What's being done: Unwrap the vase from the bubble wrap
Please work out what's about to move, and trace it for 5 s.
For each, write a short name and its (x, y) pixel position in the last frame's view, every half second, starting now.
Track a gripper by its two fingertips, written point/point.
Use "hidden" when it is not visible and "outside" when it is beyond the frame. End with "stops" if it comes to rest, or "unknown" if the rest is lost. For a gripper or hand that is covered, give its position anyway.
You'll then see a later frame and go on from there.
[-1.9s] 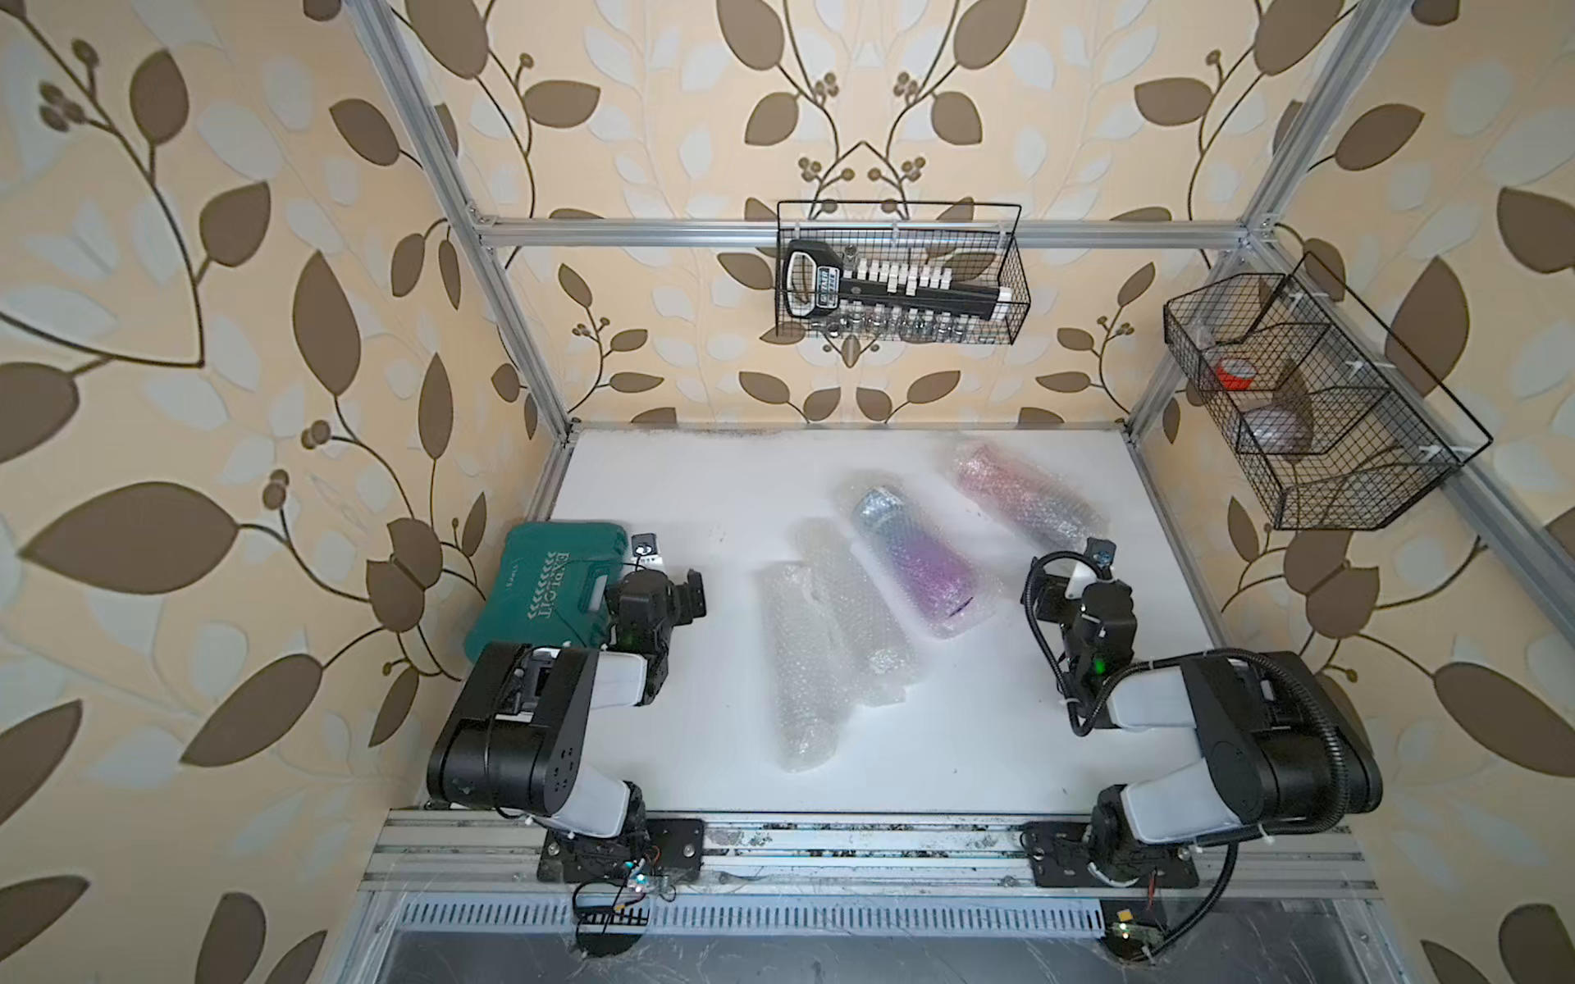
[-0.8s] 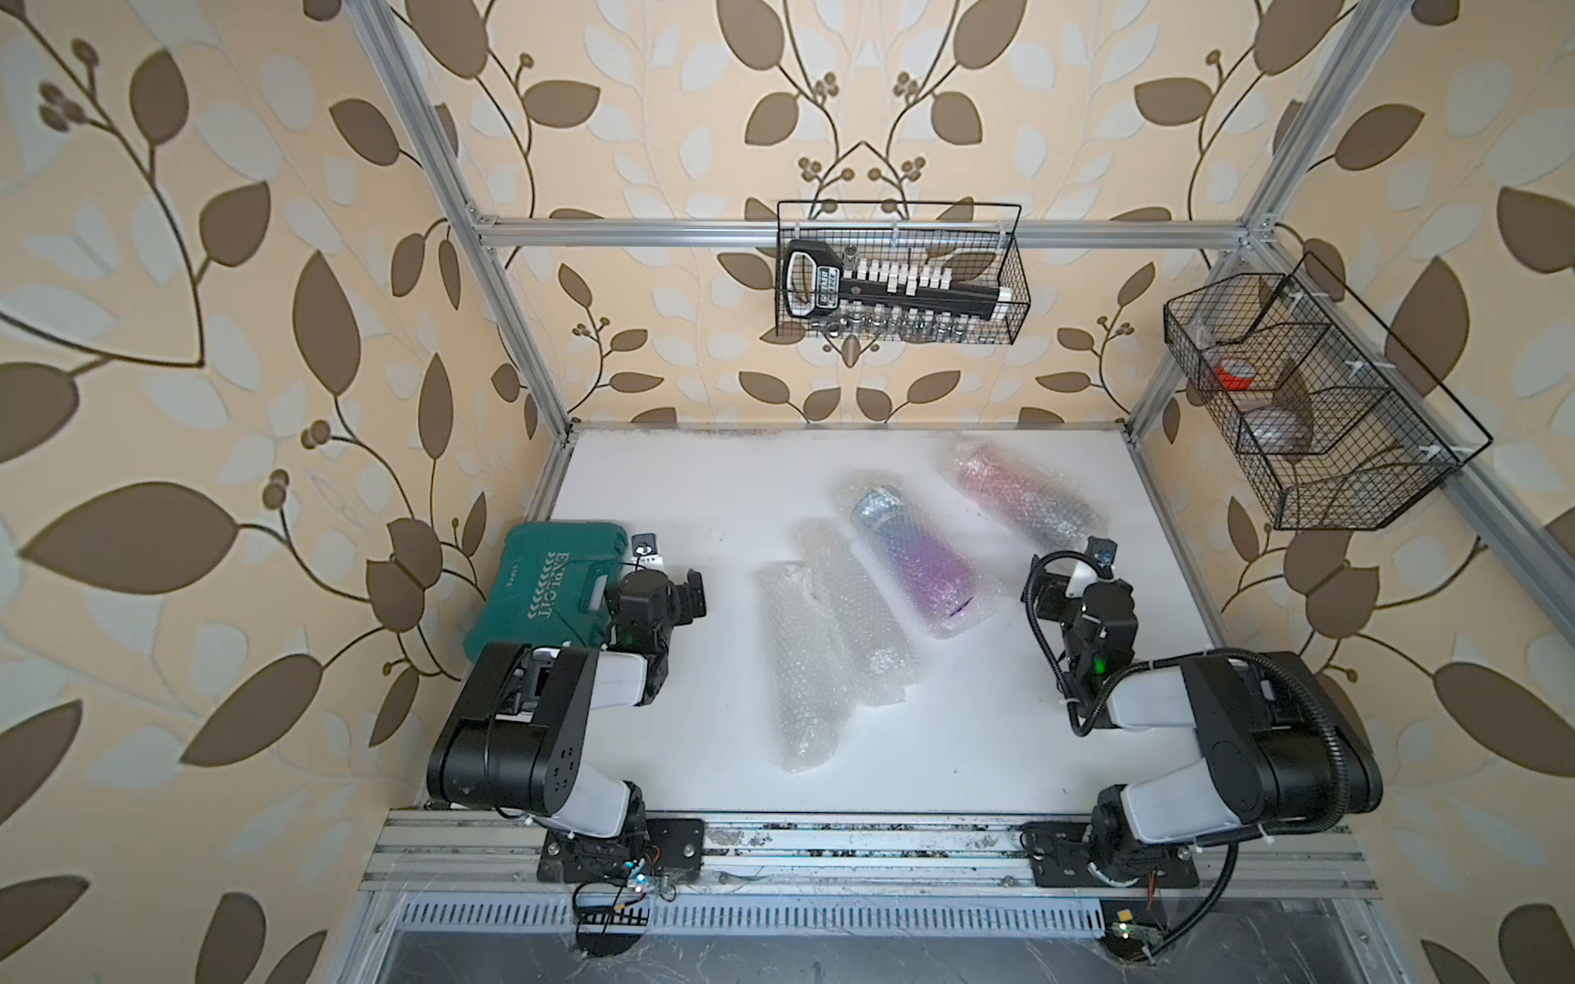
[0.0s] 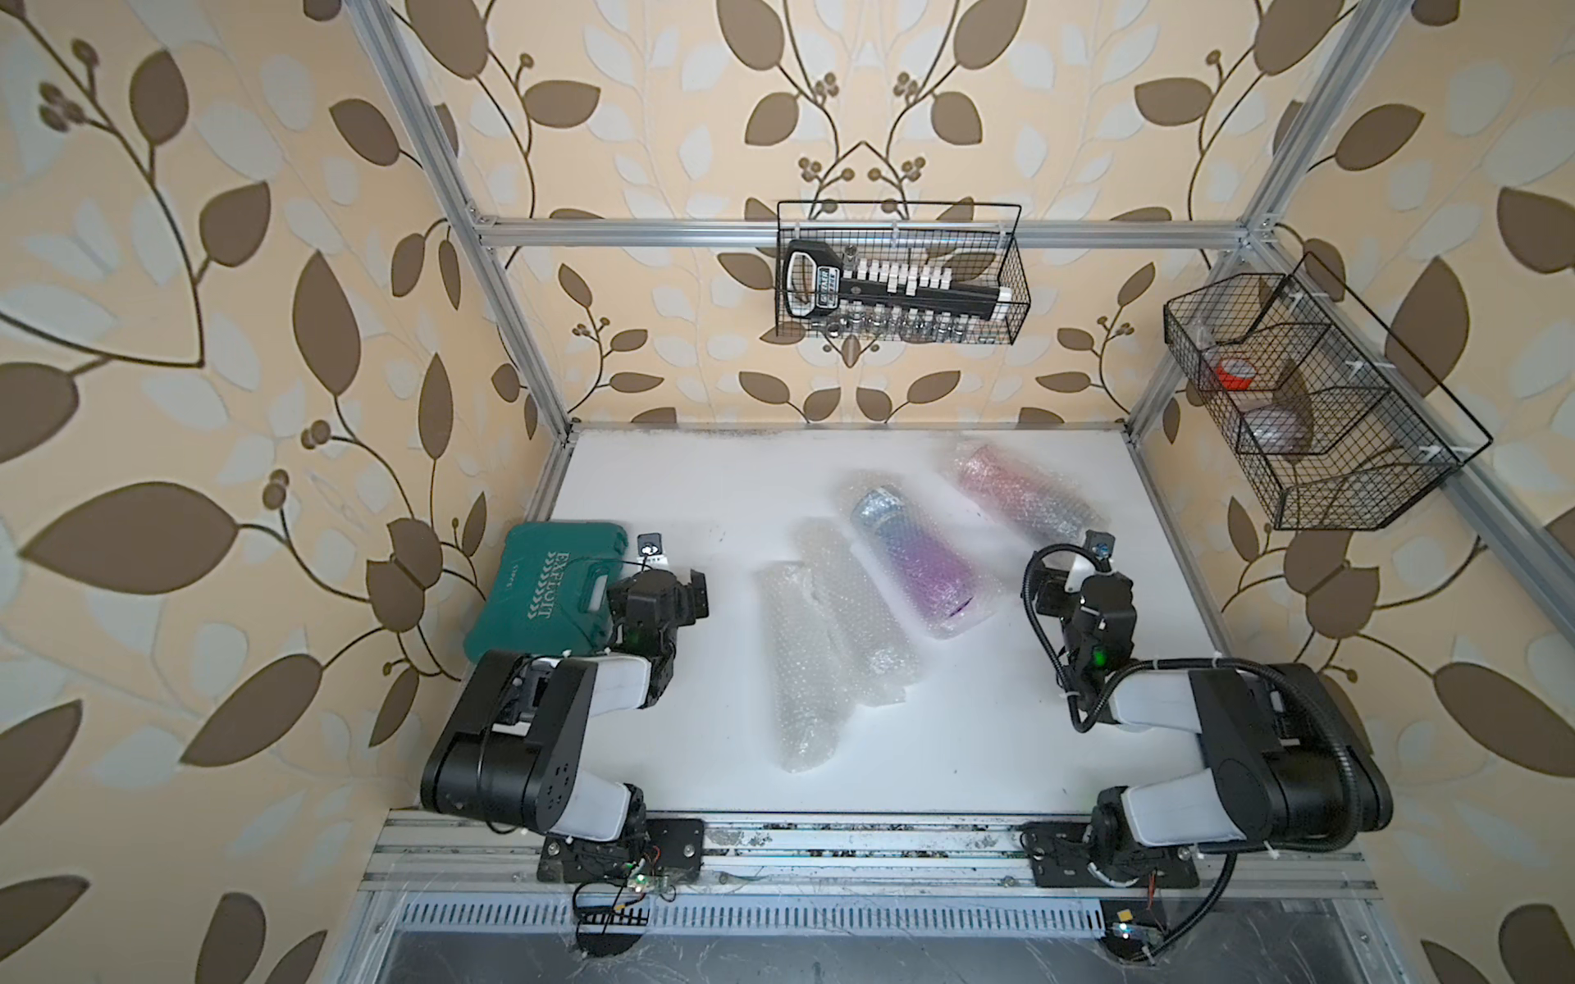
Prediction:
robot's left gripper: (631, 582)/(690, 575) (639, 523)/(698, 495) (755, 631)/(821, 616) (758, 680)/(824, 663) (774, 680)/(807, 673) (757, 684)/(781, 675) (763, 689)/(792, 677) (729, 739)/(769, 719) (751, 704)/(770, 690) (759, 685)/(776, 671) (752, 726)/(781, 704)
robot's right gripper: (1035, 555)/(1097, 564) (1018, 495)/(1081, 514) (929, 575)/(985, 577) (914, 633)/(964, 628) (860, 686)/(912, 672) (805, 729)/(847, 716) (797, 735)/(817, 729) (804, 706)/(814, 704) (810, 701)/(820, 699) (817, 702)/(826, 700) (794, 706)/(822, 697)

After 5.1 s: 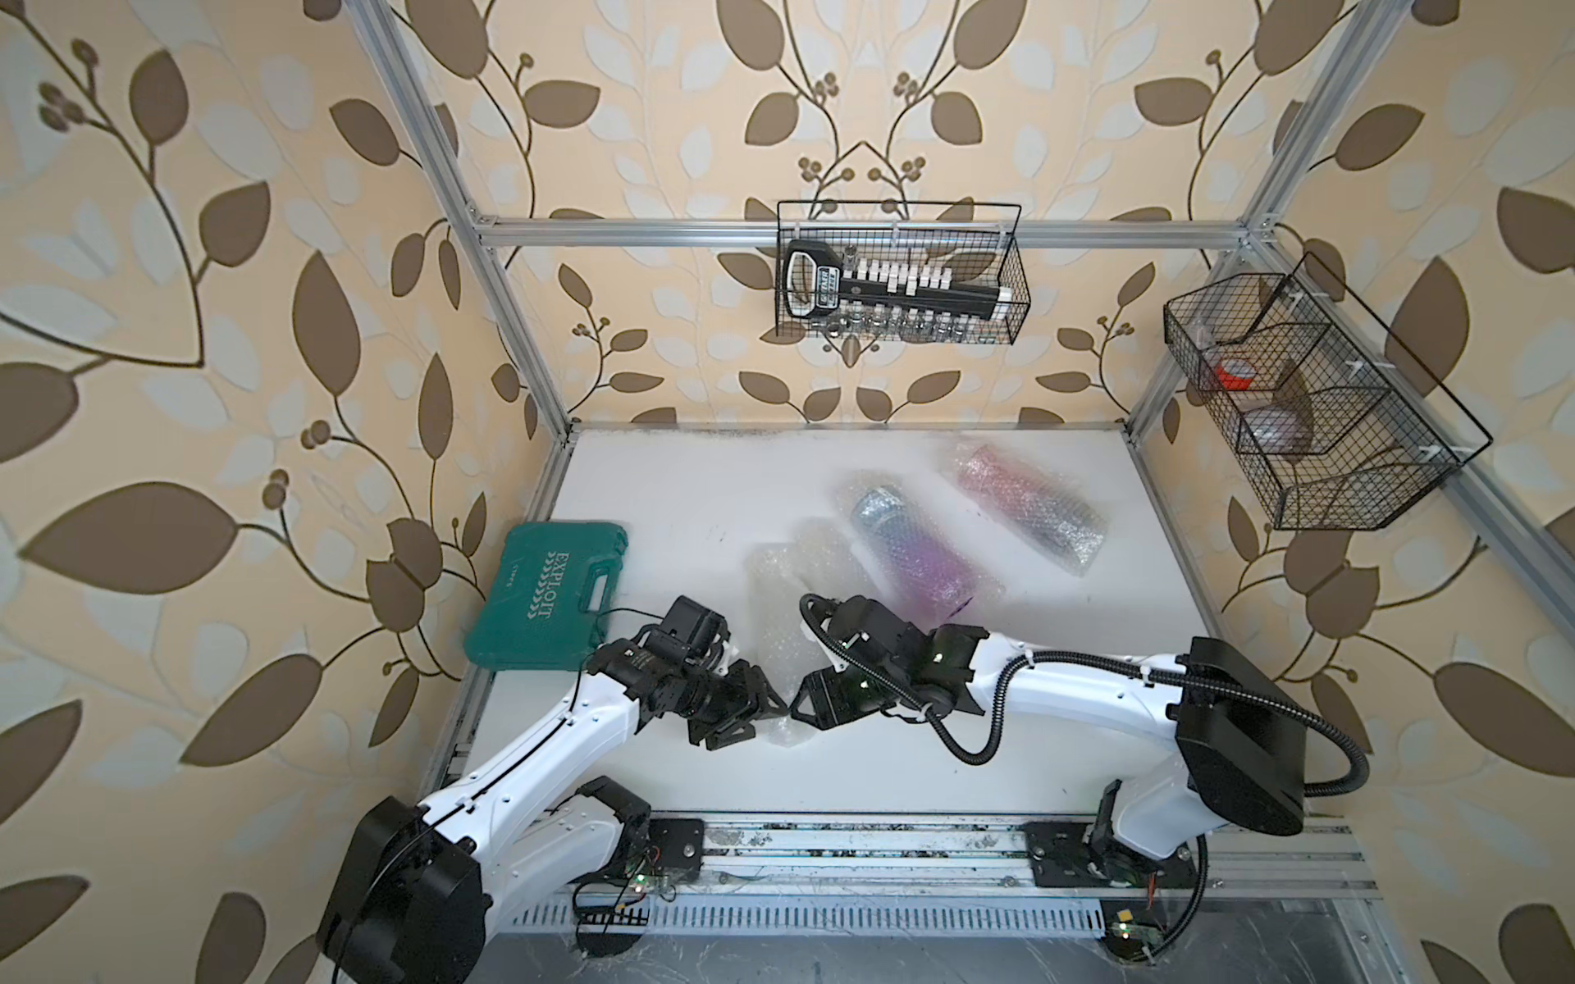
clear glass vase: (856, 610) (856, 610) (856, 610) (856, 610) (856, 610) (856, 610) (858, 610) (875, 596) (882, 587) stops
bubble wrap sheet: (856, 610) (856, 610) (856, 610) (856, 610) (856, 610) (856, 610) (858, 610) (875, 596) (882, 587) stops
robot's left gripper: (755, 731)/(785, 711) (779, 711)/(795, 702) (787, 707)/(788, 706) (783, 706)/(784, 706) (769, 703)/(770, 703) (730, 725)/(768, 711) (722, 658)/(778, 638) (742, 642)/(793, 622) (761, 631)/(783, 623) (771, 630)/(779, 627) (772, 632)/(774, 632)
robot's right gripper: (792, 711)/(820, 702) (815, 722)/(843, 718) (814, 710)/(841, 709) (815, 705)/(817, 705) (837, 703)/(838, 703) (825, 685)/(852, 683) (803, 598)/(826, 601) (823, 580)/(844, 583) (815, 584)/(842, 578) (808, 617)/(833, 613) (802, 612)/(817, 610)

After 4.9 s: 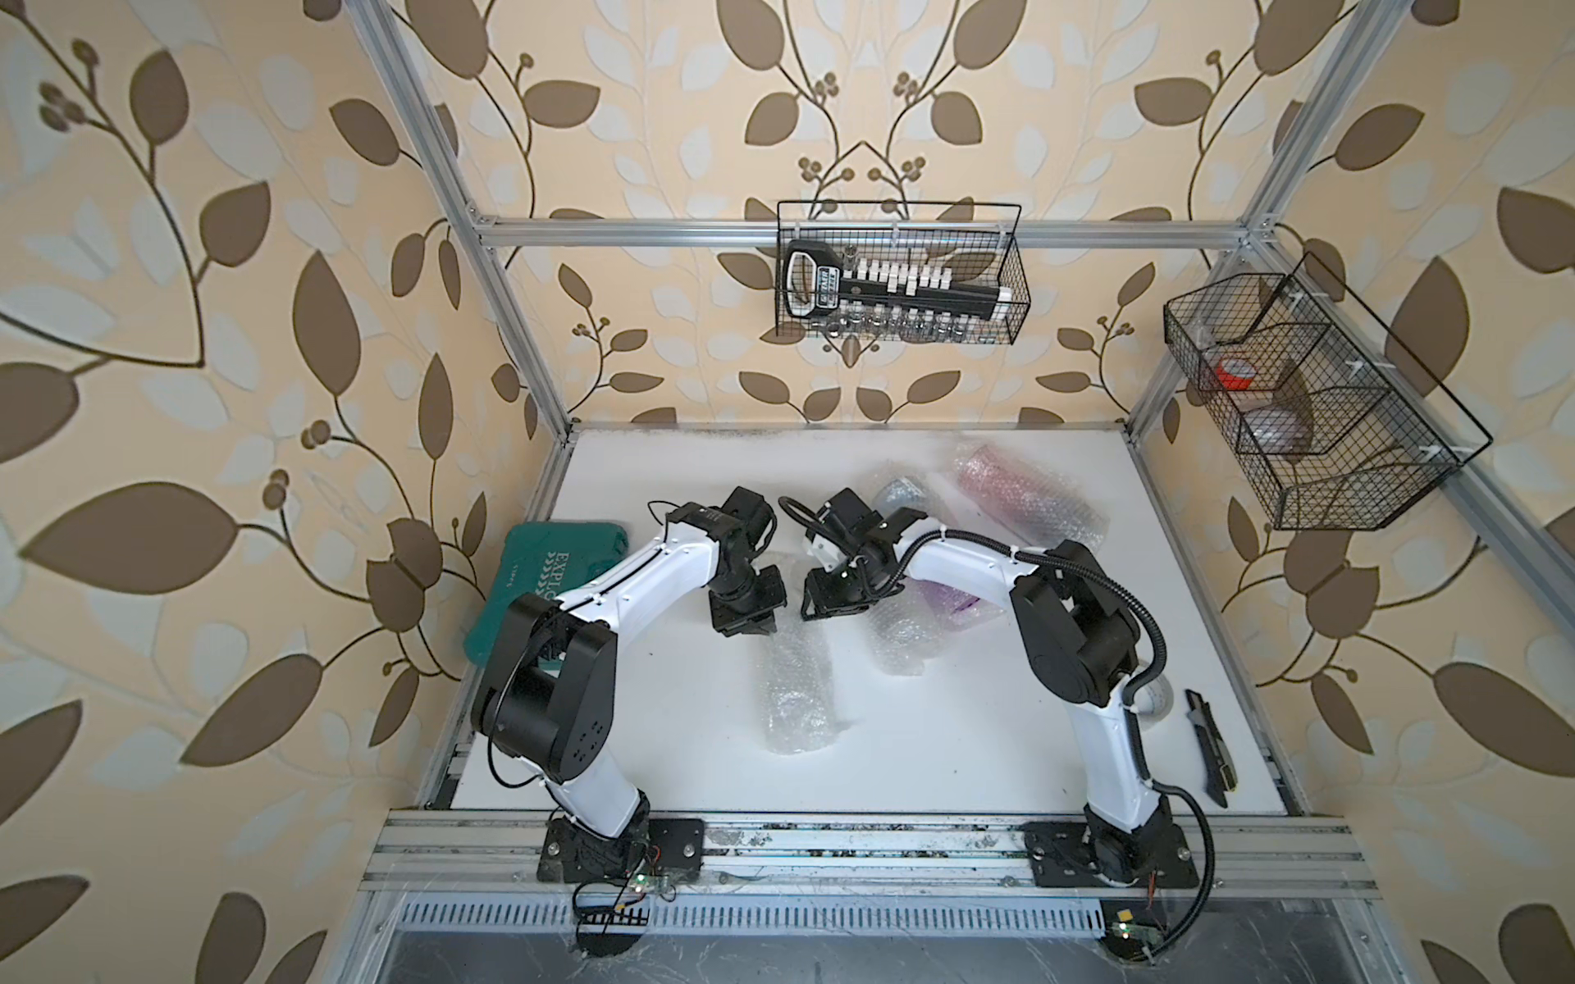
clear glass vase: (790, 649) (783, 652) (776, 654) (774, 655) (772, 656) (770, 657) (761, 658) (750, 662) stops
bubble wrap sheet: (792, 652) (789, 654) (785, 657) (785, 661) (785, 665) (784, 670) (772, 672) (760, 673) stops
robot's left gripper: (772, 632)/(775, 630) (763, 635)/(764, 634) (733, 658)/(734, 657) (698, 653)/(758, 629) (733, 645)/(785, 634) (737, 647)/(738, 647) (696, 655)/(697, 654) (645, 692)/(672, 669) (631, 647)/(686, 615) (709, 619)/(762, 597) (722, 625)/(763, 611)
robot's right gripper: (802, 616)/(823, 613) (801, 608)/(804, 607) (828, 602)/(829, 602) (820, 600)/(841, 599) (810, 614)/(831, 613) (812, 620)/(831, 618) (809, 629)/(829, 623) (795, 640)/(814, 633) (800, 610)/(820, 605) (800, 586)/(848, 574) (830, 587)/(881, 574)

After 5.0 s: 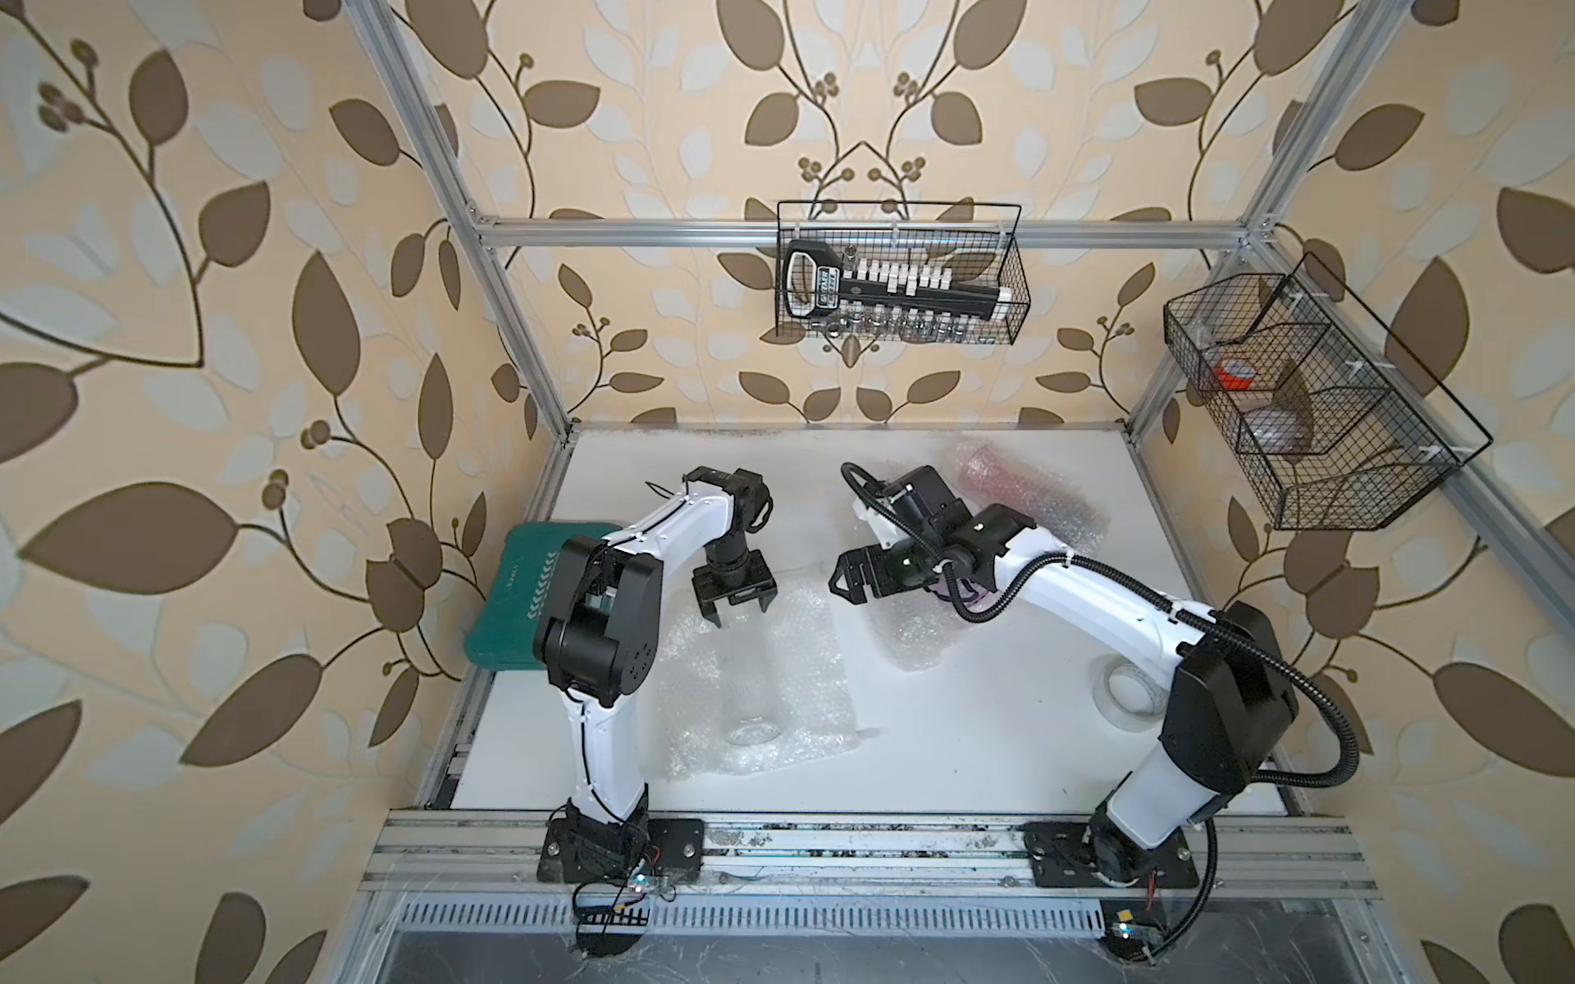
clear glass vase: (746, 664) (748, 664) (752, 664) (754, 662) (753, 644) (759, 576) (758, 484) (757, 441) stops
robot's left gripper: (722, 624)/(763, 611) (721, 627)/(766, 616) (722, 632)/(762, 623) (732, 607)/(775, 601) (737, 598)/(782, 600) (731, 533)/(777, 538) (728, 433)/(769, 431) (736, 395)/(772, 394) (727, 426)/(780, 428) (721, 460)/(782, 457) (656, 641)/(724, 631)
robot's right gripper: (832, 586)/(883, 574) (853, 572)/(904, 563) (861, 563)/(913, 555) (870, 566)/(922, 558) (875, 561)/(929, 553) (880, 566)/(934, 560) (896, 570)/(953, 567) (931, 586)/(992, 585) (927, 578)/(988, 573) (916, 566)/(977, 566) (899, 559)/(956, 557)

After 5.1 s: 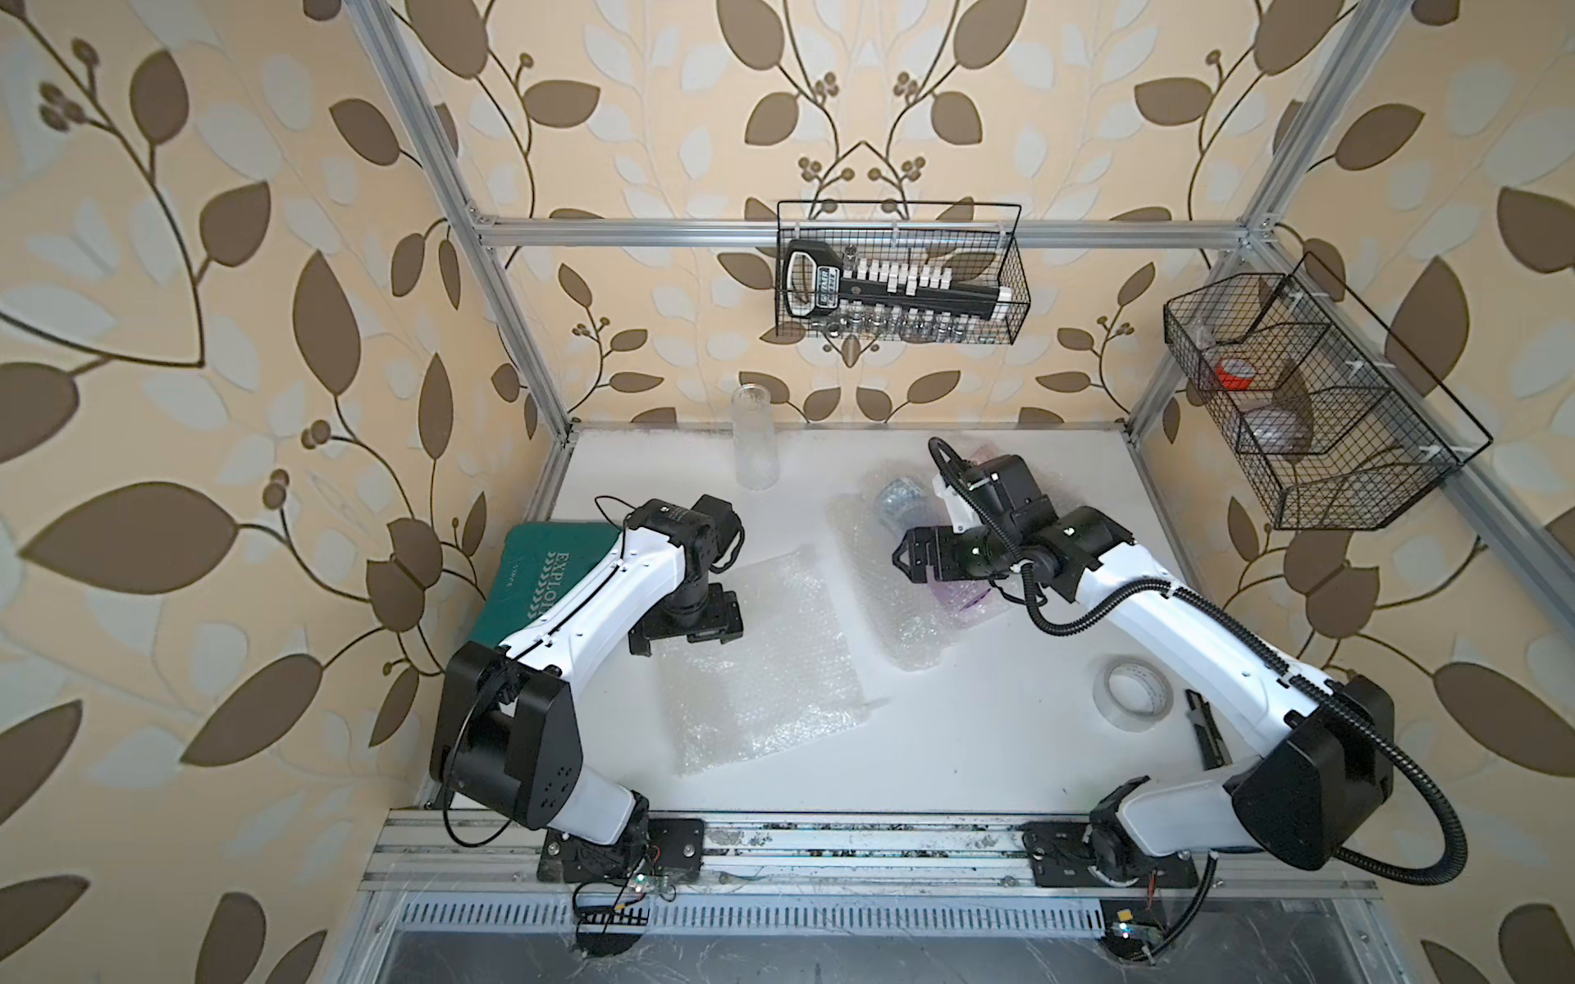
bubble wrap sheet: (758, 659) (762, 658) (756, 655) (707, 648) (689, 645) stops
clear glass vase: (888, 581) (888, 581) (888, 581) (888, 581) (888, 581) (888, 581) (890, 584) (875, 612) (860, 632) (852, 637) (842, 641)
bubble wrap sheet: (888, 581) (888, 581) (888, 581) (888, 581) (888, 581) (888, 581) (890, 584) (875, 612) (860, 632) (854, 637) (845, 641)
robot's left gripper: (651, 651)/(719, 640) (668, 674)/(721, 661) (682, 666)/(683, 666) (601, 623)/(602, 622) (639, 574)/(703, 567) (814, 583)/(864, 554) (865, 580)/(898, 557) (841, 612)/(870, 595) (826, 620)/(853, 607) (786, 667)/(814, 657) (744, 665)/(804, 642)
robot's right gripper: (895, 559)/(952, 556) (894, 549)/(949, 545) (899, 539)/(955, 535) (906, 535)/(960, 534) (901, 555)/(955, 555) (888, 538)/(934, 548) (898, 532)/(943, 541) (899, 554)/(952, 545) (892, 637)/(938, 632) (863, 657)/(896, 652) (837, 664)/(863, 656)

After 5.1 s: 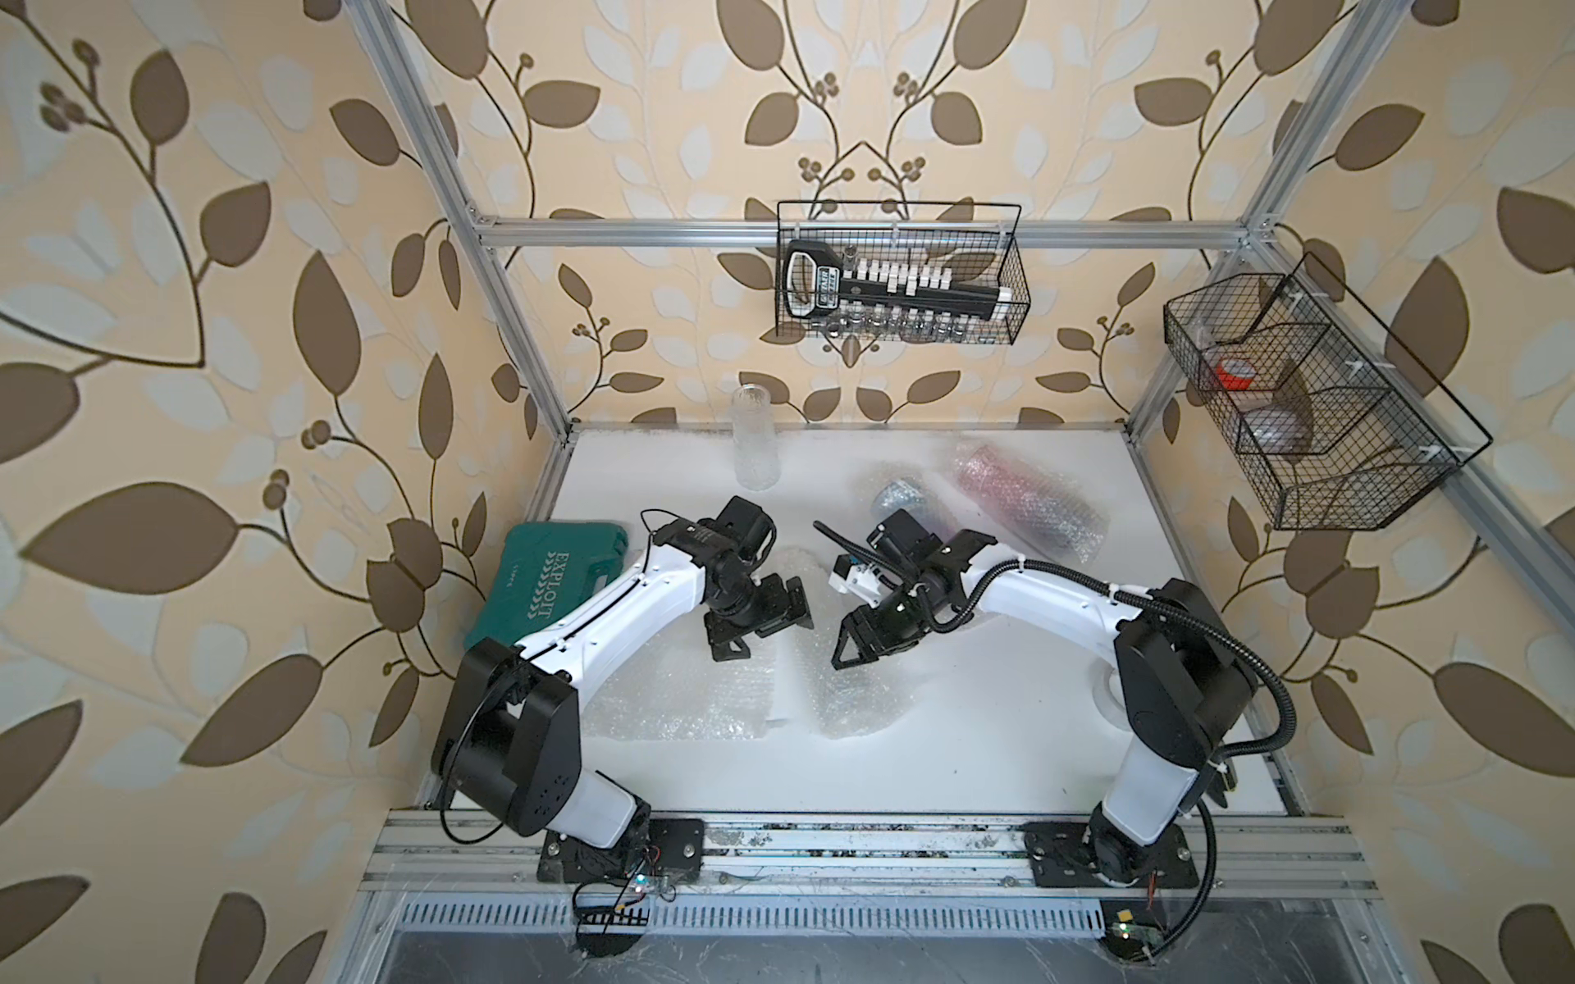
clear glass vase: (839, 642) (834, 644) (832, 645) (832, 645) (822, 652) (814, 659) (821, 658) (824, 654) (820, 654) (806, 654) (802, 654)
robot's left gripper: (753, 653)/(811, 627) (803, 623)/(827, 610) (803, 624)/(822, 614) (811, 619)/(817, 616) (788, 640)/(789, 640) (784, 647)/(785, 647) (791, 643)/(793, 643) (797, 633)/(798, 633) (792, 631)/(793, 630) (775, 628)/(776, 628) (740, 624)/(793, 620)
robot's right gripper: (834, 664)/(860, 656) (851, 645)/(876, 641) (850, 644)/(878, 641) (860, 644)/(864, 643) (892, 655)/(893, 654) (886, 645)/(924, 635) (841, 611)/(876, 600) (833, 613)/(859, 604) (853, 600)/(854, 600) (882, 604)/(884, 604) (883, 595)/(909, 592)

